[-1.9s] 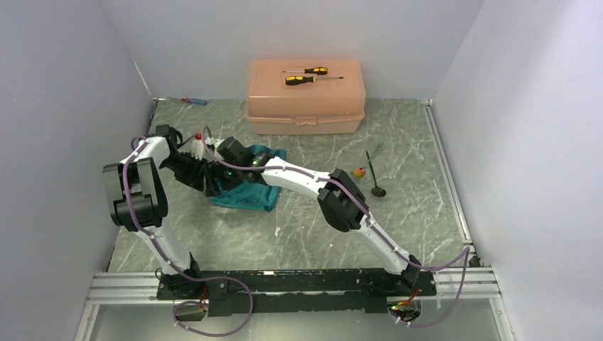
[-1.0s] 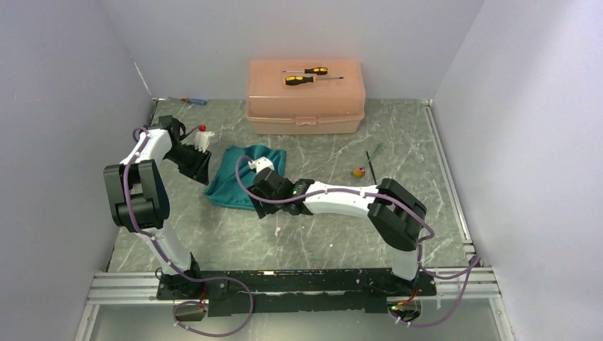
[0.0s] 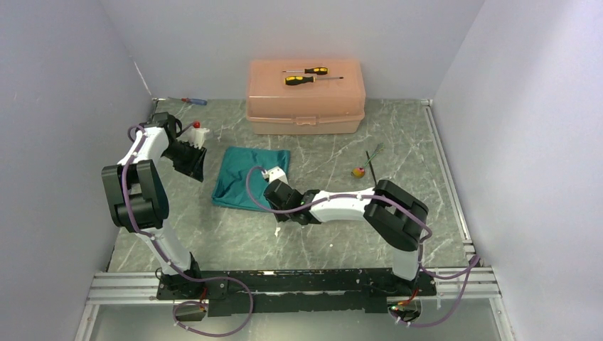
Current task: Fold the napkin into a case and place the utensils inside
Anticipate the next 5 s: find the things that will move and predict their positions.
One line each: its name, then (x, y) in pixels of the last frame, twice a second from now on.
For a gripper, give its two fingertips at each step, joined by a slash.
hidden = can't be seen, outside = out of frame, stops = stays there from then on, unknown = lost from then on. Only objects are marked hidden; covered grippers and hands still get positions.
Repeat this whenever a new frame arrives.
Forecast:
teal cloth napkin: (251, 179) (251, 179) (251, 179) (252, 180) (256, 181) (269, 187) (283, 192) stops
robot's left gripper: (199, 178)/(203, 180) (208, 180)/(212, 182) (220, 199)/(223, 202) (219, 201)/(223, 205) (219, 202)/(222, 205) (229, 198)/(232, 201) (239, 192)/(242, 197) (229, 184)/(233, 188) (231, 188)/(234, 190) stops
robot's right gripper: (276, 212)/(282, 209) (272, 174)/(285, 170) (279, 162)/(295, 162) (275, 159)/(289, 159) (283, 159)/(283, 159) (307, 174)/(307, 174) (316, 183)/(330, 186) (287, 150)/(304, 146) (275, 165)/(288, 157) (274, 158)/(284, 152) (279, 156)/(282, 154)

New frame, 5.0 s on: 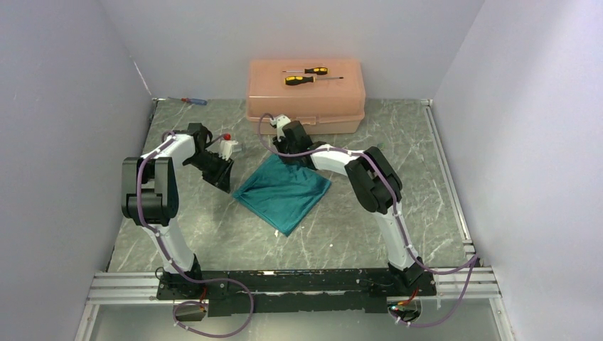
robot's left gripper: (227, 189)/(230, 191) (227, 189)/(229, 191) (226, 189)/(229, 191) (226, 187)/(229, 189) (226, 187)/(229, 189) (231, 185)/(234, 187) (232, 183)/(235, 185) (238, 183)/(240, 185) (241, 191)/(243, 193) stops
robot's right gripper: (280, 156)/(282, 155) (281, 150)/(281, 150) (282, 174)/(282, 174) (287, 196)/(287, 196) (284, 212)/(284, 212) (283, 223)/(289, 218) (283, 218)/(289, 213) (287, 221)/(287, 221) (300, 188)/(310, 186) (315, 188)/(330, 189) (317, 187)/(328, 190)

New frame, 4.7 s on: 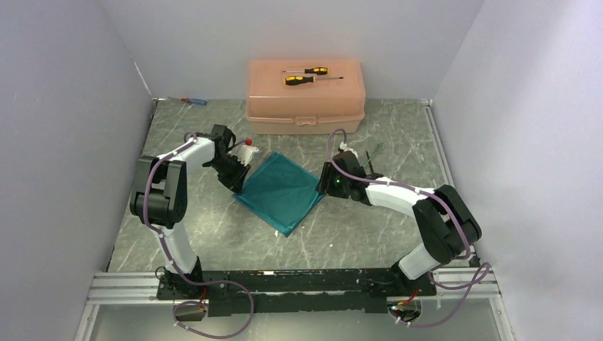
robot's left gripper: (240, 192)/(241, 194) (240, 192)/(241, 193) (239, 191)/(241, 192) (238, 192)/(239, 193) (237, 192)/(238, 193) (237, 192)/(238, 194) (230, 179)/(237, 185) (205, 147)/(219, 161) (208, 140)/(222, 153) (213, 151)/(224, 165) (217, 159)/(225, 176)
robot's right gripper: (317, 188)/(330, 191) (319, 187)/(327, 189) (318, 184)/(324, 187) (326, 185)/(326, 185) (328, 187)/(333, 189) (320, 182)/(320, 182) (317, 184)/(322, 185) (286, 220)/(304, 199) (282, 240)/(294, 217) (280, 238)/(292, 219) (278, 237)/(289, 221)

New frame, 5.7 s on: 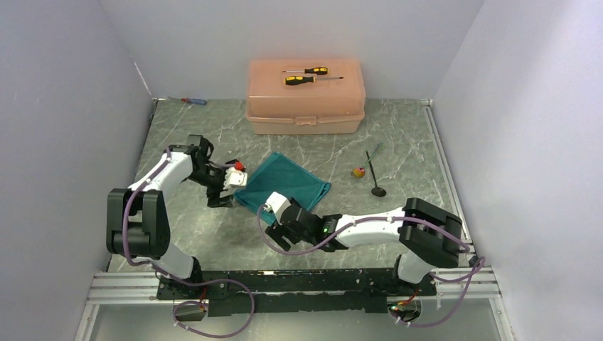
teal cloth napkin: (283, 192) (283, 192) (283, 192) (283, 192) (283, 190) (283, 188) (275, 213) (267, 238) (266, 240) (268, 205) (273, 190)
robot's left gripper: (236, 183)/(232, 206) (244, 191)/(235, 211) (245, 191)/(236, 207) (245, 191)/(239, 199) (243, 196)/(243, 196) (241, 198)/(241, 198) (236, 207)/(236, 207) (232, 221)/(232, 221) (240, 225)/(240, 225) (259, 174)/(259, 174) (265, 159)/(265, 159)
robot's right gripper: (277, 236)/(291, 218) (280, 238)/(292, 224) (283, 233)/(291, 224) (286, 228)/(290, 224) (289, 224)/(290, 223) (290, 220)/(291, 219) (293, 226)/(294, 225) (289, 259)/(290, 258) (298, 227)/(299, 226) (303, 194)/(304, 194) (309, 178)/(310, 178)

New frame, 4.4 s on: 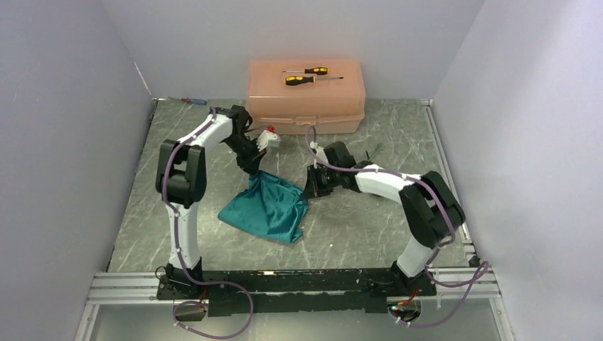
teal cloth napkin: (268, 207) (273, 190) (274, 188) (275, 187) stops
robot's left gripper: (258, 177)/(258, 177) (264, 161)/(264, 161) (262, 155)/(266, 160) (248, 142)/(260, 154) (256, 160)/(264, 170) (279, 183)/(283, 192) (287, 185)/(290, 191) (265, 159)/(270, 165) (266, 159)/(270, 164) (264, 149)/(273, 159) (272, 139)/(279, 151)
robot's right gripper: (302, 198)/(303, 198) (309, 180)/(309, 179) (313, 167)/(325, 164) (310, 166)/(323, 164) (318, 173)/(319, 173) (323, 167)/(328, 167) (308, 182)/(309, 182) (296, 208)/(296, 208) (299, 208)/(300, 208) (301, 188)/(313, 188) (300, 214)/(314, 214)

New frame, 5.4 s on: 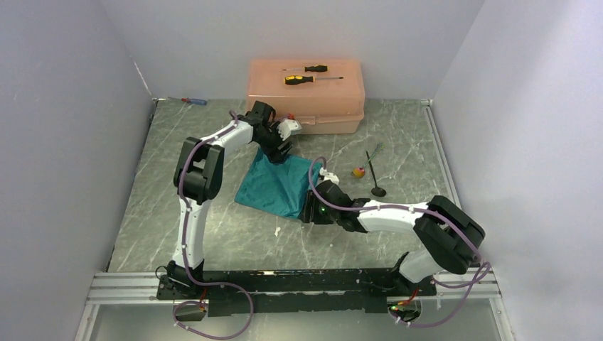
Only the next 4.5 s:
teal cloth napkin: (279, 186) (279, 186) (279, 186) (280, 187) (283, 199) (285, 207) stops
robot's left gripper: (278, 149)/(284, 162) (278, 150)/(284, 161) (279, 150)/(284, 161) (279, 152)/(284, 162) (280, 163)/(285, 172) (277, 173)/(282, 182) (269, 162)/(278, 175) (270, 159)/(280, 171) (273, 162)/(282, 173) (276, 161)/(285, 173)
robot's right gripper: (300, 216)/(312, 217) (303, 206)/(317, 207) (296, 214)/(306, 215) (304, 215)/(304, 215) (309, 229)/(310, 229) (308, 235)/(319, 235) (313, 226)/(322, 211) (322, 246)/(321, 229) (317, 247)/(314, 232) (313, 247)/(309, 236)

